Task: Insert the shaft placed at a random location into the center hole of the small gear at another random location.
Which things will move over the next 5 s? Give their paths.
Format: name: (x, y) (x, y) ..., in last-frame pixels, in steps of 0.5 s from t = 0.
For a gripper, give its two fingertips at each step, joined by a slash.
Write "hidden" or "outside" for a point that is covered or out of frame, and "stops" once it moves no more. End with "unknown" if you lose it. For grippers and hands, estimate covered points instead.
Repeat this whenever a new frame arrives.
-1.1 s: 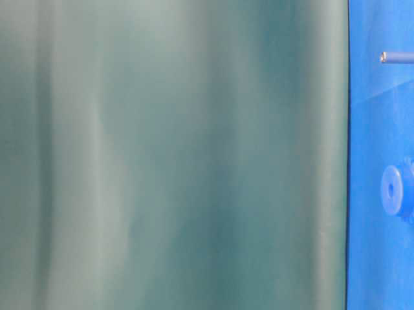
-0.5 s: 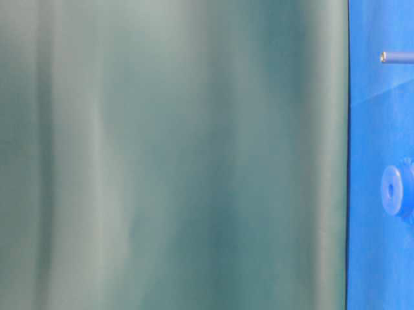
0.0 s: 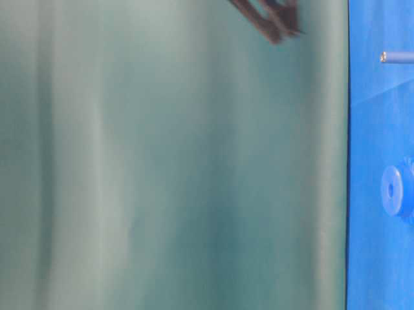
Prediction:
light blue shaft: (406, 57) (406, 57) (389, 60) (371, 62) (354, 65) (353, 86) (353, 166) (349, 195) (363, 195) (349, 193) (330, 191)
black robot gripper: (298, 34)/(278, 42) (384, 59)/(355, 59) (367, 62)/(346, 61) (349, 64)/(337, 63) (331, 66)/(328, 65) (330, 87)/(327, 85) (329, 169)/(327, 166) (326, 199)/(324, 196) (341, 201)/(338, 198) (325, 197)/(323, 194) (308, 195)/(306, 192)

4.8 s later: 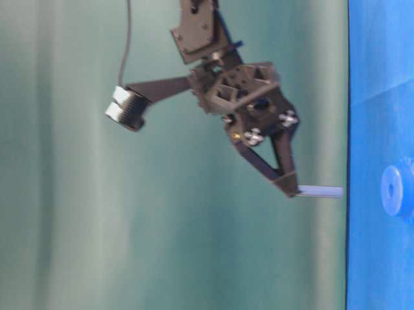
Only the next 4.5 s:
light blue shaft: (318, 191) (343, 191) (367, 191) (368, 191) (370, 190) (375, 190) (396, 190) (408, 189) stops
black robot gripper: (295, 194)/(293, 191) (321, 196)/(318, 193) (344, 197)/(342, 194) (346, 196)/(343, 193) (347, 195)/(345, 192) (353, 196)/(351, 193) (374, 196)/(372, 193) (387, 196)/(384, 192) (368, 198)/(362, 193) (337, 201)/(327, 194)

